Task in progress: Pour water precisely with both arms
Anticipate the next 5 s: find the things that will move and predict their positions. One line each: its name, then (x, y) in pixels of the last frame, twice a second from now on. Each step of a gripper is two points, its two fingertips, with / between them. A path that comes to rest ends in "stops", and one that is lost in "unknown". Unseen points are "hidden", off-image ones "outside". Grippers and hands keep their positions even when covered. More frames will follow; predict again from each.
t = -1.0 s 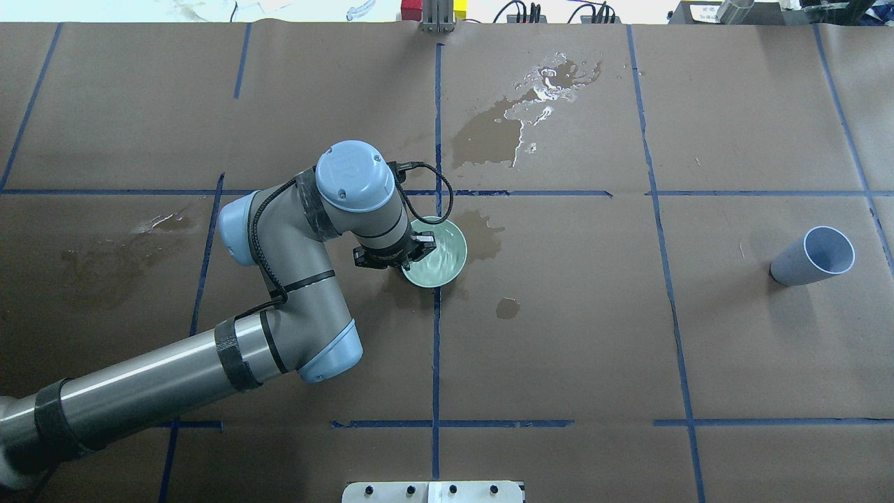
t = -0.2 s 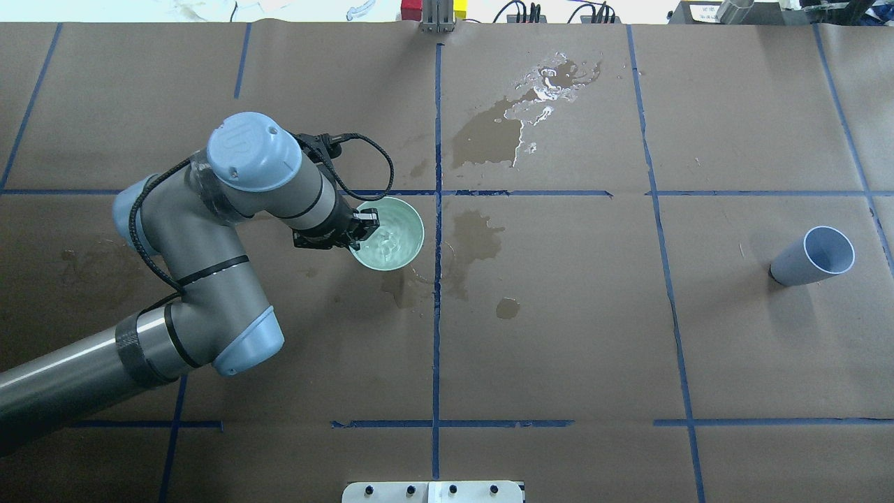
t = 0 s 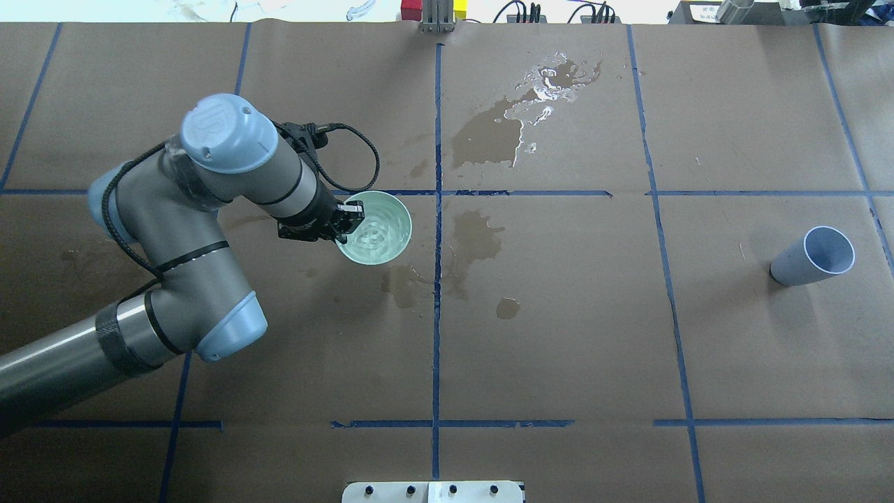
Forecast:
light green bowl: (373, 228) (313, 212) (253, 209) (188, 224) (127, 236) (87, 248) (79, 255) stops
robot's left gripper: (339, 240)/(340, 239) (282, 221)/(283, 220) (224, 217)/(225, 216) (161, 228)/(163, 227) (96, 237)/(98, 237) (57, 247)/(59, 247) (48, 255)/(50, 255) (44, 257)/(47, 258) outside/(31, 227) outside outside

